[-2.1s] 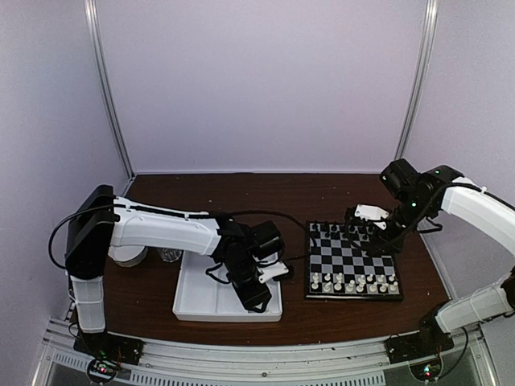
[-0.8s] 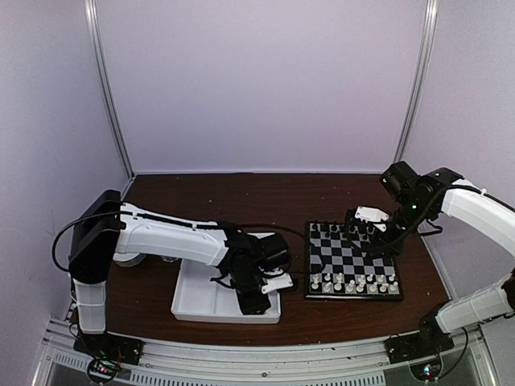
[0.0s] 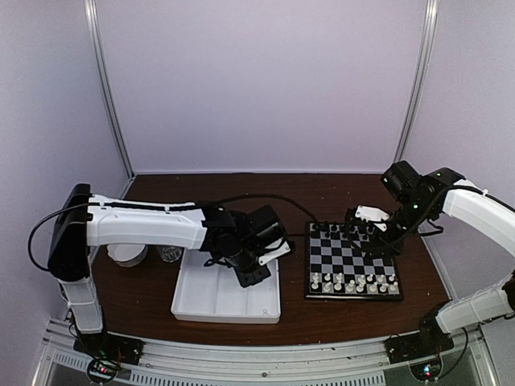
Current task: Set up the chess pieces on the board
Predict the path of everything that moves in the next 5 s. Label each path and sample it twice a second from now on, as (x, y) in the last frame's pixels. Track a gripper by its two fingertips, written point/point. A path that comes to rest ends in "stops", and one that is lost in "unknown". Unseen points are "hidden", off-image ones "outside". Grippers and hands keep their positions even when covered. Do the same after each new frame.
white chess pawn: (266, 311) (266, 311) hidden hidden hidden hidden hidden hidden (253, 249) (253, 249) hidden
robot's left gripper: (254, 265)/(261, 279) (229, 294)/(233, 308) (231, 310)/(232, 319) (237, 312)/(237, 313) (234, 314)/(234, 314) (230, 317)/(230, 318) (237, 311)/(239, 325) (260, 233)/(271, 243) (253, 240)/(261, 252) (252, 242)/(257, 252) (252, 247)/(256, 255)

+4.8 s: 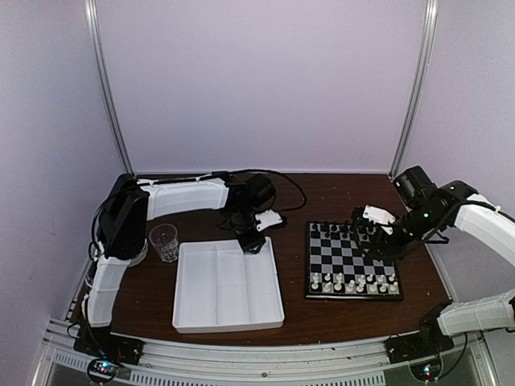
white chess pawn: hidden hidden (261, 233) (287, 220) (298, 220) (308, 220) (315, 220) (320, 223) (344, 236) hidden hidden
robot's left gripper: (252, 244)/(257, 253) (253, 251)/(256, 257) (251, 251)/(253, 255) (284, 224)/(286, 227) (311, 224)/(313, 228) (315, 223)/(317, 227) (315, 222)/(317, 226) (311, 217)/(319, 231) (264, 215)/(287, 243) (260, 215)/(284, 238) (257, 212)/(283, 234)
robot's right gripper: (367, 257)/(371, 246) (368, 256)/(371, 246) (369, 254)/(372, 243) (357, 232)/(360, 220) (331, 217)/(331, 213) (321, 219)/(320, 217) (319, 218)/(318, 217) (320, 221)/(320, 221) (356, 245)/(357, 244) (362, 262)/(363, 260) (357, 267)/(358, 265)

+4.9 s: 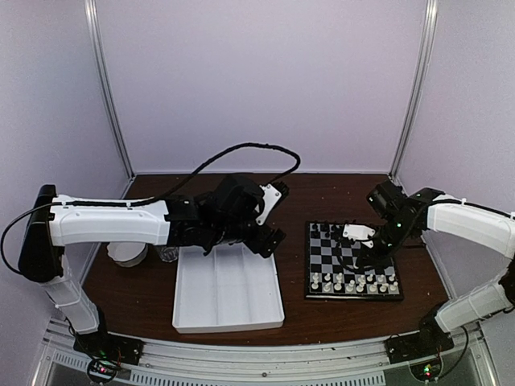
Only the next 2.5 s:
robot's left gripper: (258, 214)/(284, 236) (255, 210)/(281, 232) (253, 210)/(279, 233) (252, 211)/(278, 233) (251, 212)/(277, 235) (215, 188)/(244, 208)
robot's right gripper: (357, 265)/(358, 263) (355, 273)/(356, 271) (353, 279)/(354, 276) (351, 280)/(352, 277) (352, 272)/(354, 264) (379, 202)/(402, 181)

